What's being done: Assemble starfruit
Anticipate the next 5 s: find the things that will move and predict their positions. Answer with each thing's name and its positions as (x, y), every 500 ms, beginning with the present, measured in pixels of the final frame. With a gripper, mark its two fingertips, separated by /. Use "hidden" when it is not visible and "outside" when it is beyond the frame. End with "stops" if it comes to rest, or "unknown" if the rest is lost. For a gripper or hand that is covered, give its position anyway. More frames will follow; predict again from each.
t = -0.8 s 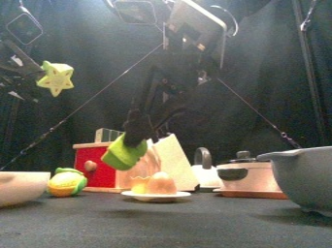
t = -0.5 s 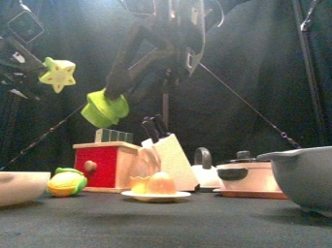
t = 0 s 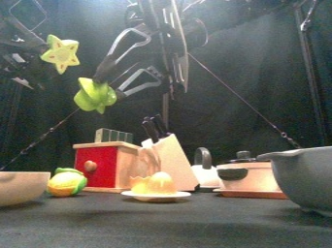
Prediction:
green starfruit half with yellow seeded face: (61, 53) (63, 44) (64, 41) (64, 44) (65, 47) (65, 50) (65, 52) (65, 54) (65, 54) (64, 56) (63, 57)
green ridged starfruit half: (95, 95) (100, 61) (100, 49) (90, 51) (80, 52) (74, 54) (74, 57) (74, 58) (73, 58) (73, 60) (73, 61)
left gripper: (49, 47)/(50, 63) (52, 37)/(52, 55) (53, 35)/(53, 53) (54, 37)/(54, 56) (56, 40)/(55, 58) (57, 43)/(55, 60) (58, 45)/(55, 63) (59, 47)/(56, 64) (59, 47)/(55, 65) (58, 49)/(54, 66) (58, 50)/(54, 67)
right gripper: (96, 82)/(114, 96) (101, 47)/(116, 69) (102, 34)/(116, 60) (94, 36)/(107, 63) (86, 37)/(97, 67) (79, 40)/(90, 69) (79, 43)/(89, 72) (79, 45)/(90, 72) (77, 44)/(88, 72) (76, 46)/(87, 72) (75, 46)/(86, 73)

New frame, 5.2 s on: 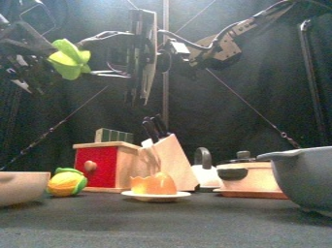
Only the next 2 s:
green starfruit half with yellow seeded face: (63, 57) (62, 61) (59, 65) (57, 71) (55, 73)
green ridged starfruit half: (73, 61) (73, 64) (70, 69) (68, 74) (67, 76)
left gripper: (58, 50)/(53, 67) (57, 54)/(53, 71) (55, 58)/(50, 75) (54, 62)/(49, 79) (55, 62)/(48, 80)
right gripper: (75, 46)/(86, 73) (74, 50)/(86, 76) (72, 54)/(83, 81) (70, 58)/(81, 85) (70, 60)/(80, 86)

